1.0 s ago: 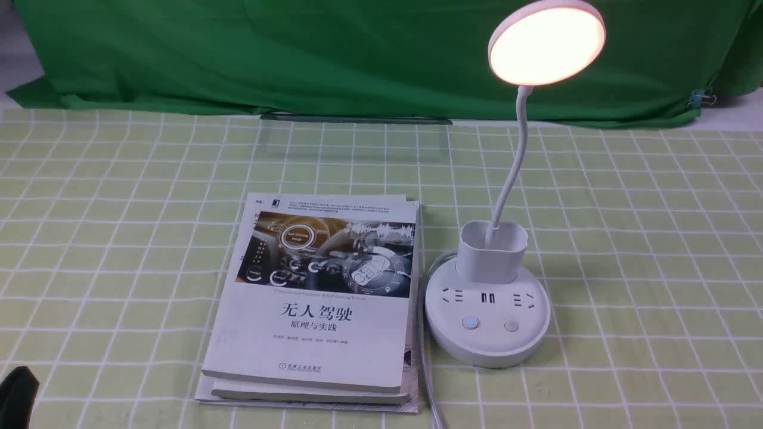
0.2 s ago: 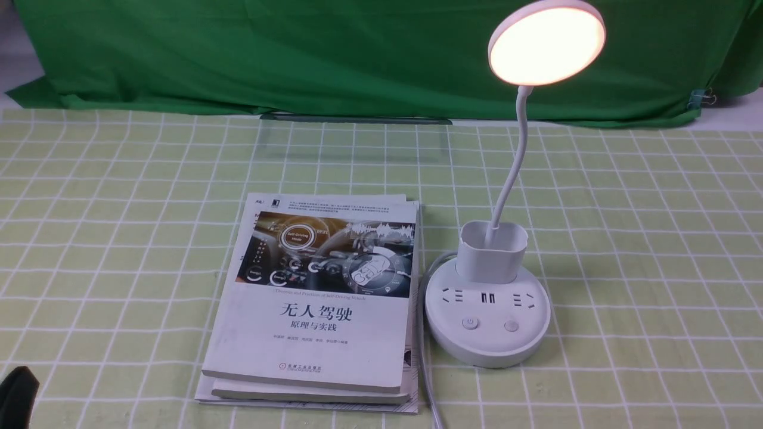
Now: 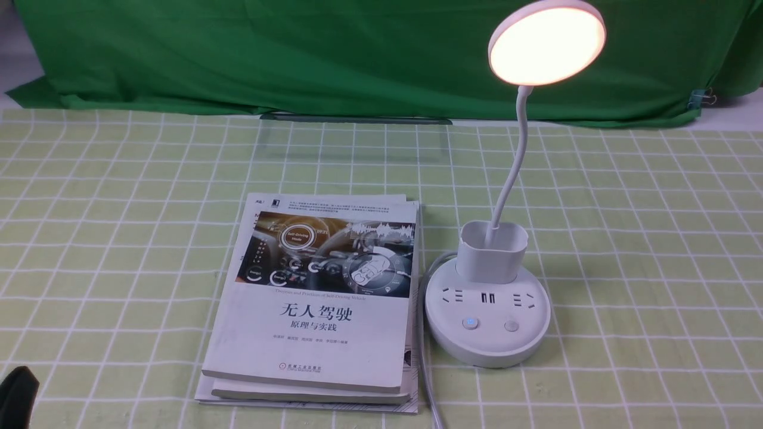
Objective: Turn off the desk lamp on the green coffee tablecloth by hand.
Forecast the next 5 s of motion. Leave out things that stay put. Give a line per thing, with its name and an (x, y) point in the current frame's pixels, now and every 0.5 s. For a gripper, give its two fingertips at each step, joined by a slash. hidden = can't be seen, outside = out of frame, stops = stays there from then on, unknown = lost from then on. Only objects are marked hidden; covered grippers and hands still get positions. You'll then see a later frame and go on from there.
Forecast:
robot's right gripper: outside outside outside (629, 312)/(633, 311) (501, 293)/(504, 292) (496, 303)/(499, 301) (498, 275)/(501, 273) (494, 298)/(497, 297) (499, 269)/(503, 267) (493, 297)/(497, 295) (580, 330)/(585, 328)

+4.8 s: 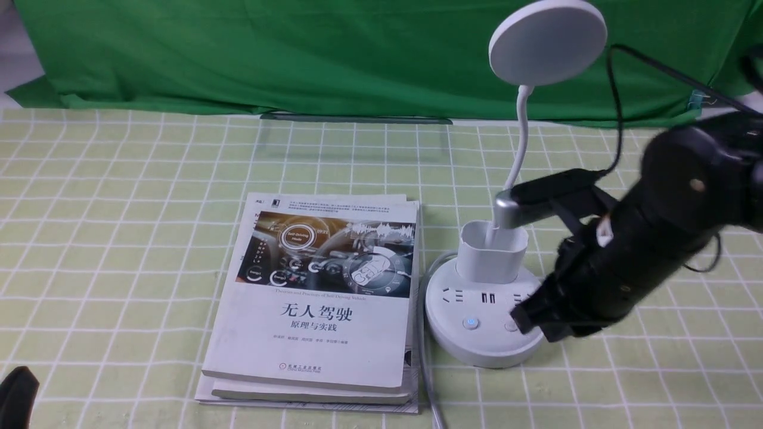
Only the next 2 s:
robot's right gripper: (529, 300)/(533, 298) (614, 308)/(619, 306) (762, 300)/outside outside outside

